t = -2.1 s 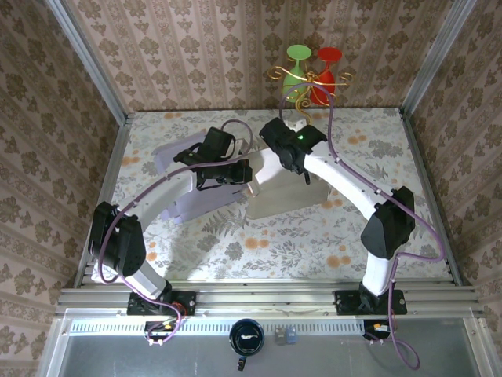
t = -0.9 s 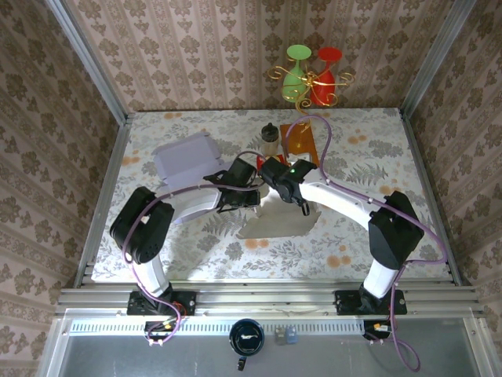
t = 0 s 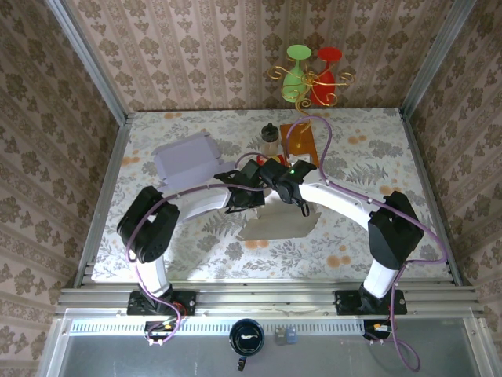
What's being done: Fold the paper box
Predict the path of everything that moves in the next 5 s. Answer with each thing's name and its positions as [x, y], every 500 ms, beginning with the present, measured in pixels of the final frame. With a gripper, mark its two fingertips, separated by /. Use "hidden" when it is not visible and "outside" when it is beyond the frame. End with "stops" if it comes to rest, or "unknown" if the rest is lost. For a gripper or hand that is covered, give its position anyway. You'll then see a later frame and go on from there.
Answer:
white paper box: [284, 210] [283, 213] [282, 212] [283, 212] [284, 210] [284, 210] [285, 210] [293, 208] [313, 205] [318, 205] [313, 207]
robot's left gripper: [254, 201]/[255, 201] [245, 204]/[254, 203] [251, 202]/[251, 202] [244, 203]/[256, 202] [246, 200]/[257, 199] [254, 198]/[255, 198] [250, 199]/[257, 199] [245, 187]/[258, 185] [233, 196]/[243, 193] [261, 216]/[270, 214] [269, 213]/[277, 211]
robot's right gripper: [311, 187]/[312, 186] [311, 188]/[312, 187] [309, 188]/[310, 188] [312, 189]/[313, 189] [314, 190]/[315, 190] [314, 190]/[315, 190] [315, 193]/[316, 193] [321, 198]/[322, 199] [343, 217]/[343, 217] [331, 237]/[332, 237] [316, 234]/[319, 244]

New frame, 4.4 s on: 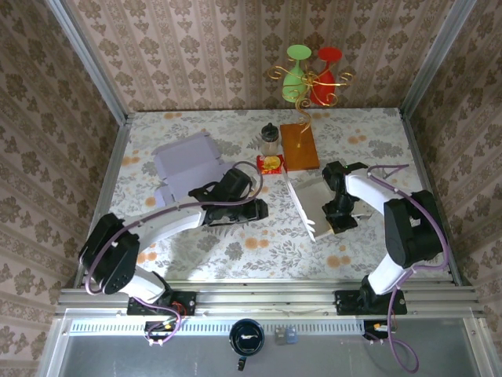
white paper box: [318, 204] [314, 206] [310, 208] [307, 210] [306, 212] [305, 214] [304, 213] [303, 211] [301, 209] stops
robot's left gripper: [257, 215]/[266, 213] [267, 214]/[276, 213] [274, 205]/[282, 203] [274, 205]/[282, 203] [275, 205]/[283, 203] [275, 204]/[283, 203] [256, 191]/[266, 189] [243, 192]/[253, 191] [244, 200]/[255, 200] [249, 200]/[260, 202] [252, 194]/[263, 202]
robot's right gripper: [335, 231]/[335, 232] [317, 239]/[319, 246] [314, 198]/[323, 209] [286, 188]/[299, 192] [284, 191]/[291, 192] [285, 190]/[286, 191] [297, 185]/[298, 185] [313, 177]/[313, 178] [311, 175]/[312, 182] [322, 151]/[330, 163] [340, 177]/[360, 179]

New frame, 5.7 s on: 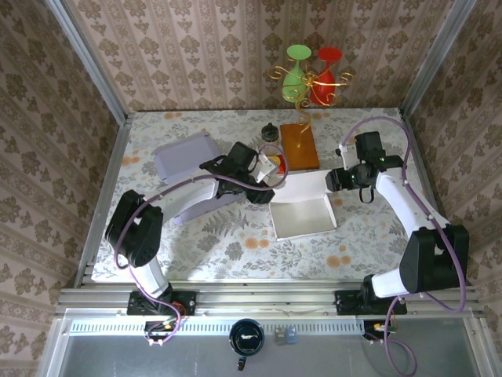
white paper box: [302, 205] [303, 205] [304, 203] [298, 198] [293, 192] [289, 189] [288, 191] [288, 192] [288, 190] [291, 193] [296, 198]
robot's left gripper: [265, 189]/[272, 196] [268, 192]/[270, 194] [269, 192]/[270, 192] [264, 183]/[264, 184] [260, 176]/[260, 176] [259, 171]/[260, 171] [260, 175]/[261, 175] [261, 174]/[261, 174] [262, 178]/[262, 178] [265, 183]/[266, 183] [267, 186]/[267, 186]
robot's right gripper: [330, 183]/[346, 179] [327, 181]/[336, 179] [328, 179]/[331, 179] [325, 177]/[326, 177] [320, 177]/[320, 177] [315, 177]/[316, 177] [317, 184]/[317, 184] [316, 180]/[316, 180] [316, 183]/[317, 183] [312, 192]/[324, 193] [316, 187]/[333, 197]

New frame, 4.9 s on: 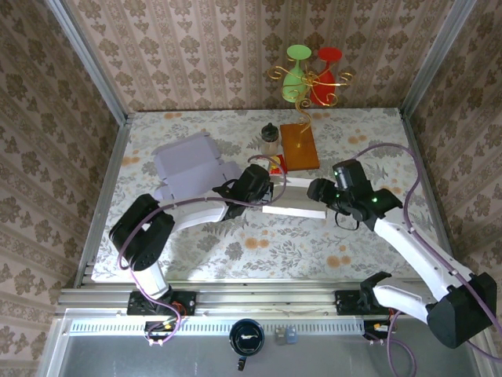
white paper box: [296, 198] [297, 202] [299, 204] stops
robot's left gripper: [267, 186]/[267, 186] [268, 187]/[269, 187] [269, 190]/[270, 190] [270, 190]/[270, 190] [265, 199]/[273, 202] [265, 209]/[278, 214] [252, 190]/[261, 185] [263, 202]/[271, 196] [268, 202]/[273, 198] [266, 206]/[273, 202] [267, 208]/[273, 205]
robot's right gripper: [313, 190]/[331, 198] [324, 176]/[333, 190] [318, 185]/[319, 200] [315, 188]/[315, 191] [313, 201]/[313, 201] [313, 207]/[313, 208] [313, 208]/[313, 209] [313, 209]/[313, 209] [313, 209]/[313, 210] [313, 214]/[313, 214] [314, 217]/[314, 217]

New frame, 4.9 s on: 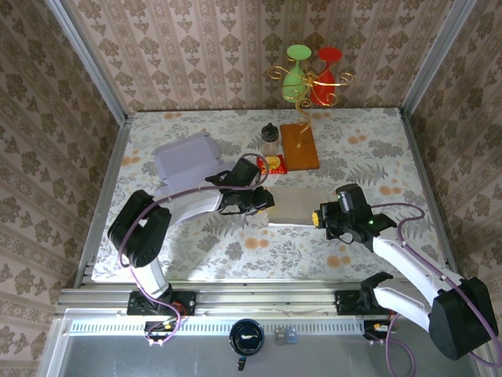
robot's left gripper: [266, 208]/[272, 205] [270, 208]/[274, 207] [270, 209]/[274, 207] [267, 211]/[271, 209] [265, 212]/[271, 210] [264, 213]/[272, 211] [265, 213]/[272, 211] [265, 214]/[271, 212] [266, 214]/[271, 213] [267, 213]/[271, 212] [253, 204]/[262, 202]
robot's right gripper: [314, 217]/[314, 217] [315, 218]/[315, 219] [316, 220]/[316, 223] [329, 207]/[337, 221] [326, 206]/[341, 216] [322, 208]/[335, 215] [324, 212]/[333, 216] [325, 212]/[332, 216] [326, 213]/[330, 216] [327, 214]/[329, 215] [324, 210]/[335, 216]

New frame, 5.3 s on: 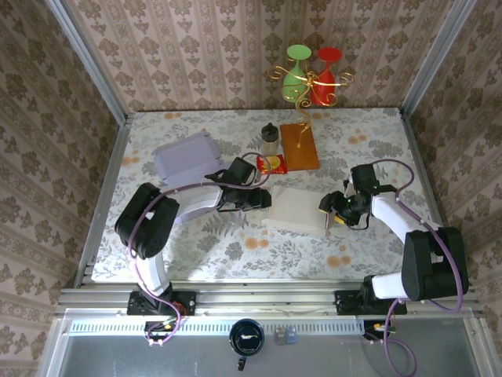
white paper box: [297, 210] [299, 210] [299, 208] [299, 205] [298, 202] [296, 197] [296, 194] [297, 200] [297, 209] stops
robot's left gripper: [260, 205]/[269, 204] [266, 207]/[274, 206] [271, 205]/[272, 205] [270, 205]/[270, 204] [270, 205]/[270, 205] [268, 204]/[269, 204] [265, 189]/[274, 193] [265, 199]/[271, 217] [265, 202]/[269, 222] [271, 203]/[274, 221] [274, 200]/[276, 213]
robot's right gripper: [322, 208]/[335, 217] [319, 211]/[331, 220] [317, 209]/[329, 219] [314, 205]/[326, 216] [313, 202]/[324, 211] [312, 194]/[317, 200] [313, 189]/[316, 195] [314, 194]/[316, 203] [311, 206]/[312, 215] [307, 208]/[307, 217] [310, 205]/[311, 217]

